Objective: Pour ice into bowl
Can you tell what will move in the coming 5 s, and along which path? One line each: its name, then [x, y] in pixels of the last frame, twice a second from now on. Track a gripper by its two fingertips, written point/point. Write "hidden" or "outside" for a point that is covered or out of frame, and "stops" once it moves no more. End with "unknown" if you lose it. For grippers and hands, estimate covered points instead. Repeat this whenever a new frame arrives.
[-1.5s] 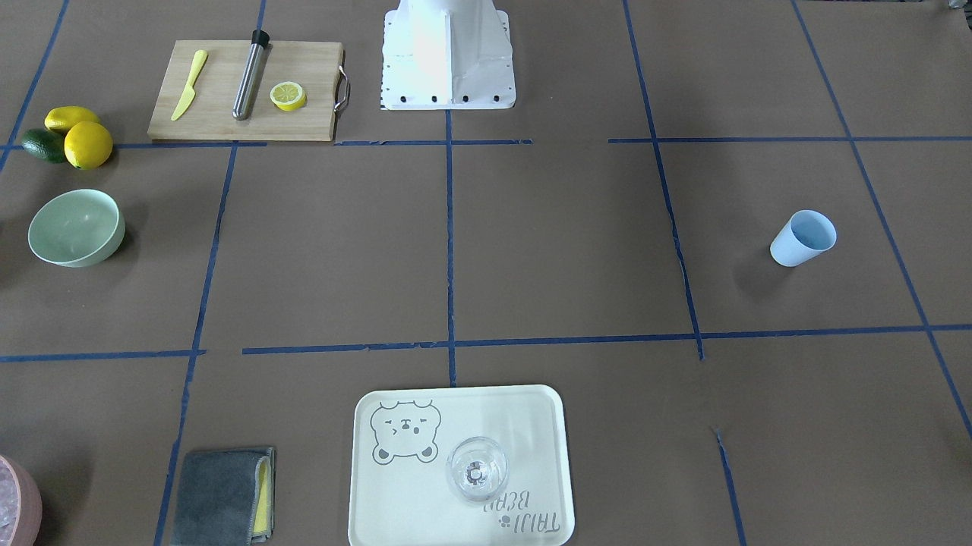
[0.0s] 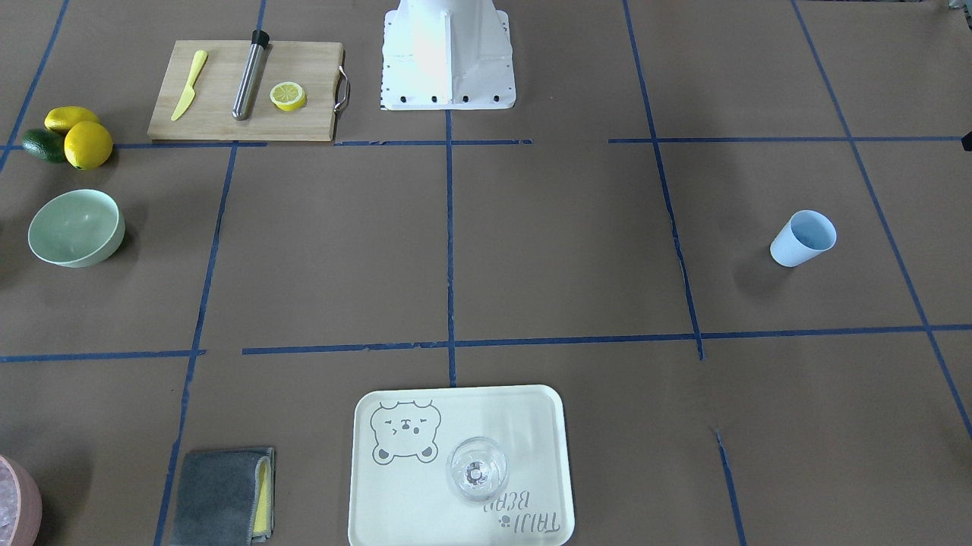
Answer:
green bowl: [76, 228] [78, 228] [80, 228] [82, 229] [180, 230] [296, 229] [448, 225] [479, 226] [493, 227] [506, 229] [509, 229]
robot's left gripper: outside/[967, 145] outside/[965, 146] outside/[965, 145] outside/[964, 143] outside/[964, 143] outside/[964, 143] outside/[961, 144] outside/[958, 145] outside/[957, 145] outside/[956, 145] outside/[943, 147]
robot's right gripper: outside [46, 227]/outside [73, 245]/[22, 255] [67, 249]/[52, 252] [112, 239]/[109, 240] [281, 237]/[278, 237] [428, 229]/[425, 228] [473, 232]/[470, 231] [479, 230]/[476, 229] [482, 229]/[478, 229] [502, 225]/[466, 221]

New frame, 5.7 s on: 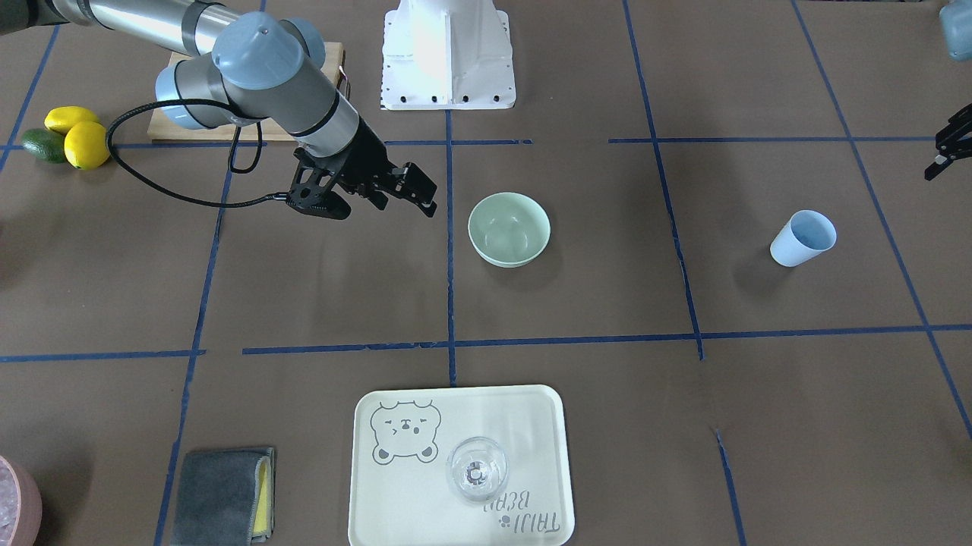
robot's left gripper: outside/[929, 176] [970, 219]/[911, 185] [915, 218]/[860, 190] [871, 202]/[825, 186] [850, 198]/[805, 193] [830, 191]/[784, 188] [828, 203]/[780, 204] [806, 217]/[758, 218] [808, 225]/[760, 227] [815, 243]/[768, 247] [823, 252]/[776, 258]

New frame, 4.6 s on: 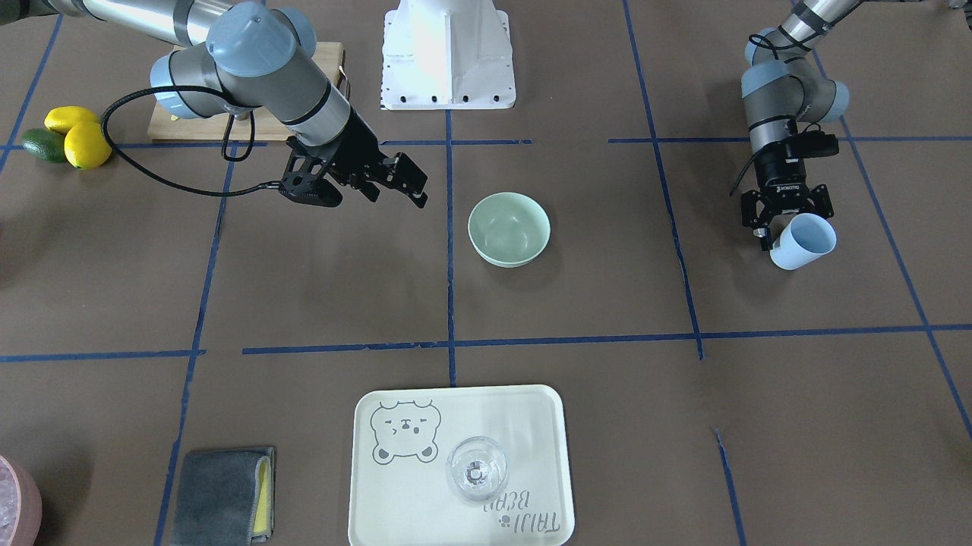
light blue cup: [803, 241] [806, 242] [807, 242] [791, 237] [741, 231] [634, 224] [574, 219] [573, 215] [569, 210] [564, 204] [565, 202]
robot's left gripper: [817, 246]/[769, 250] [823, 254]/[776, 260] [825, 260]/[783, 265] [824, 262]/[789, 267] [756, 249]/[712, 249] [620, 243]/[581, 244] [593, 243]/[565, 245] [590, 235]/[578, 237] [572, 225]/[574, 228] [561, 218]/[578, 223] [562, 213]/[580, 220]
robot's right gripper: [423, 204]/[379, 199] [425, 201]/[381, 196] [426, 200]/[381, 196] [425, 202]/[381, 197] [423, 202]/[379, 197] [414, 206]/[371, 200] [407, 210]/[364, 202] [405, 213]/[362, 205] [406, 212]/[363, 204] [395, 217]/[353, 208] [387, 219]/[347, 211]

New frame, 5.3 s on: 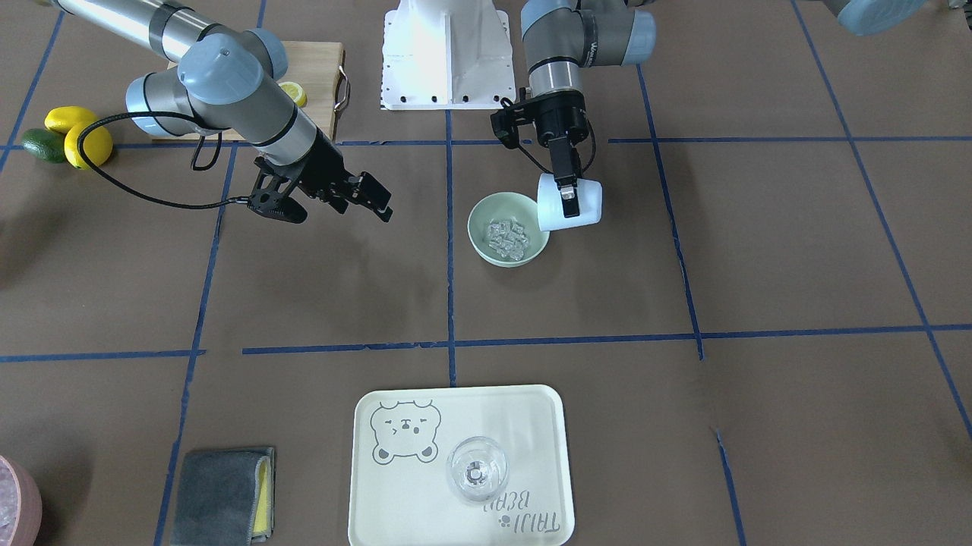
light blue cup: [568, 202] [634, 205] [700, 208] [758, 210] [804, 213] [807, 222] [810, 231] stops
robot's left gripper: [572, 216]/[579, 224] [651, 232]/[623, 234] [719, 226]/[678, 234] [785, 222]/[746, 234] [821, 231]/[785, 241] [834, 241]/[801, 251] [831, 248]/[797, 258] [827, 251]/[794, 262] [828, 252]/[795, 262] [834, 245]/[789, 259] [839, 242]/[793, 256]

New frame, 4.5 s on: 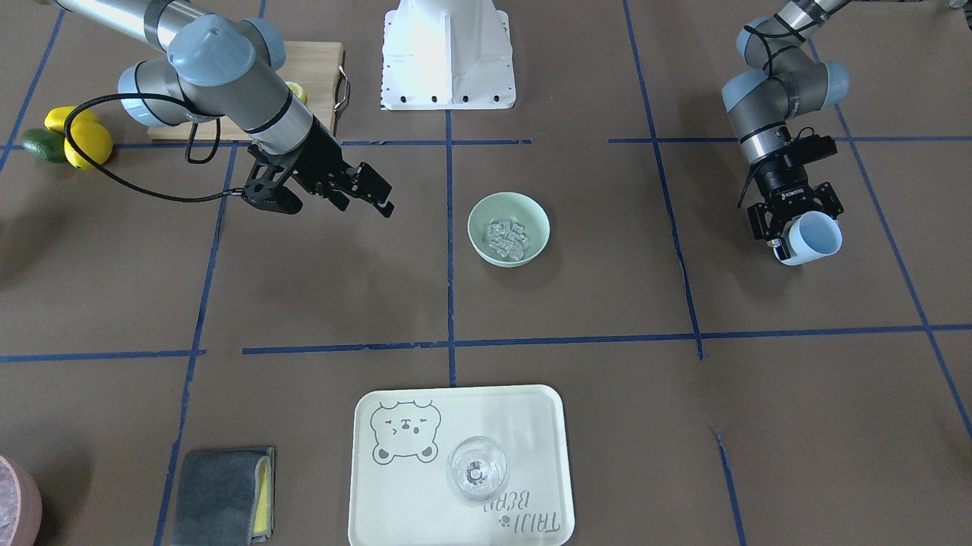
green bowl: [509, 229] [509, 229] [509, 229] [509, 229] [509, 229] [509, 229] [509, 229] [509, 229] [509, 229] [474, 226] [437, 223]
clear ice cubes: [507, 238] [507, 238] [507, 238] [507, 238] [507, 238] [507, 238] [507, 238] [507, 238] [507, 238] [475, 235] [440, 232]
robot's left gripper: [834, 245]/[789, 259] [838, 242]/[792, 257] [848, 230]/[801, 244] [861, 214]/[811, 227] [859, 205]/[801, 214] [875, 215]/[810, 216] [934, 217]/[864, 206] outside/[912, 179] outside/[936, 184] stops
robot's right gripper: [390, 214]/[349, 208] [391, 213]/[350, 207] [393, 212]/[352, 207] [393, 213]/[352, 207] [393, 212]/[352, 207] [394, 209]/[353, 204] [413, 203]/[371, 198] [473, 198]/[427, 194] [506, 226]/[457, 224] [494, 227]/[454, 224] [464, 223]/[462, 223]

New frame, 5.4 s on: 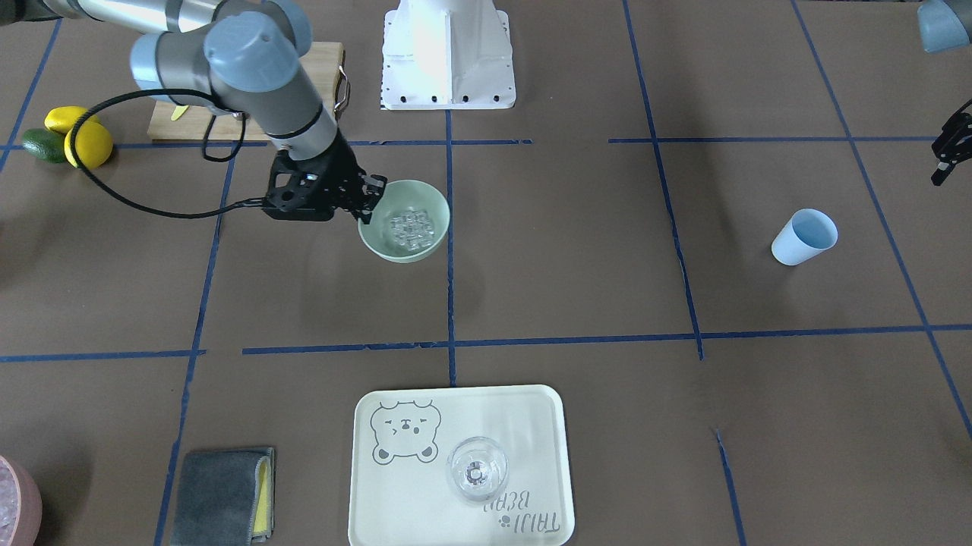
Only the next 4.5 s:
green bowl: [404, 220] [298, 225] [193, 229] [155, 231] [145, 233] stops
clear ice cubes: [410, 229] [308, 232] [206, 236] [170, 236] [160, 238] stops
robot's left gripper: outside/[938, 183] outside/[939, 181] outside/[938, 181] outside/[940, 179] outside/[939, 178] outside/[940, 178] outside/[940, 179] outside/[937, 180] outside/[927, 174] outside/[965, 148]
robot's right gripper: [374, 220]/[372, 220] [232, 231]/[230, 231] [149, 234]/[147, 234] [122, 232]/[120, 232] [116, 234]/[114, 234] [104, 239]/[88, 239] [30, 236]/outside outside outside outside

